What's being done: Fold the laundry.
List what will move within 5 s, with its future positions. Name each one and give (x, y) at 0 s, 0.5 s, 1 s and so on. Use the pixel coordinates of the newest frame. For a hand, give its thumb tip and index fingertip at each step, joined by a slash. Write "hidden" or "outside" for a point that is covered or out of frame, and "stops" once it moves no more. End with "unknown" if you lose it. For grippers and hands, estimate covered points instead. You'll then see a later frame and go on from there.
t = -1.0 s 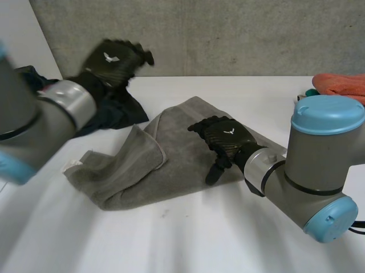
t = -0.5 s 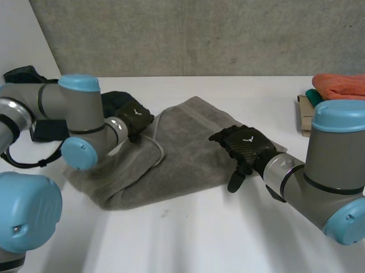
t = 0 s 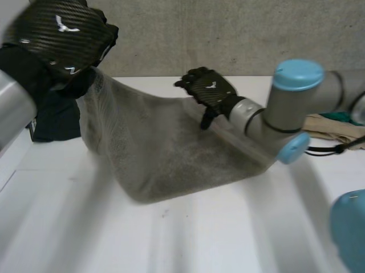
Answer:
grey towel: (165, 139) (145, 130) (185, 91) (196, 130) (196, 136) (190, 119) (184, 103) (140, 100) (123, 94) (91, 151) (98, 123)
left black-gloved robot hand: (88, 80)/(105, 61) (54, 65)/(64, 47) (71, 81)/(78, 68) (77, 103)/(84, 93) (73, 97)/(79, 87) (62, 72)/(68, 62) (52, 47)/(56, 36) (56, 49)/(60, 39) (51, 46)/(59, 27) outside outside
right black-gloved robot hand: (204, 127)/(175, 85) (194, 101)/(186, 89) (261, 85)/(253, 72) (279, 146)/(263, 114) (294, 145)/(278, 112) (307, 104)/(296, 81) (320, 63)/(314, 50) (303, 60)/(297, 47) (234, 113)/(220, 69) (186, 144)/(173, 127) (188, 142)/(169, 114)

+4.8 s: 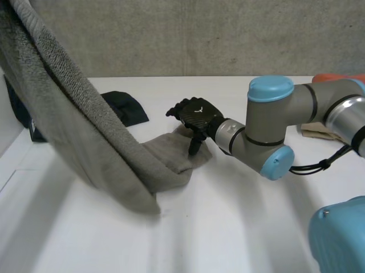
grey towel: (94, 122) (103, 125) (152, 145) (191, 160) (193, 160) (195, 159) (197, 158) (201, 160) (206, 168) (203, 175) (193, 113)
left black-gloved robot hand: outside outside outside (83, 128)/(90, 117) (82, 128)/(90, 117) (80, 127)/(88, 116) (79, 128)/(86, 116) (70, 145)/(79, 134) (64, 165)/(74, 154) (73, 161)/(81, 150) outside
right black-gloved robot hand: (192, 153)/(167, 115) (182, 126)/(173, 113) (228, 155)/(214, 128) (267, 177)/(247, 140) (277, 167)/(250, 139) (281, 160)/(256, 133) (284, 153)/(266, 134) (309, 169)/(294, 159) (330, 196)/(314, 186) (310, 192)/(296, 181) outside

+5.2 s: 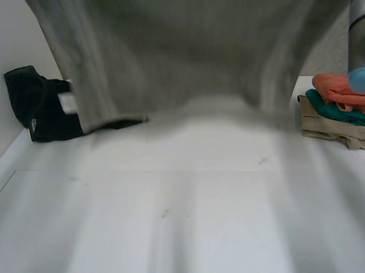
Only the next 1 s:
grey towel: (182, 51) (180, 97) (202, 179)
left black-gloved robot hand: outside (76, 96)/(82, 84) (52, 204)/(64, 195)
right black-gloved robot hand: outside (287, 104)/(281, 91) (349, 210)/(331, 198)

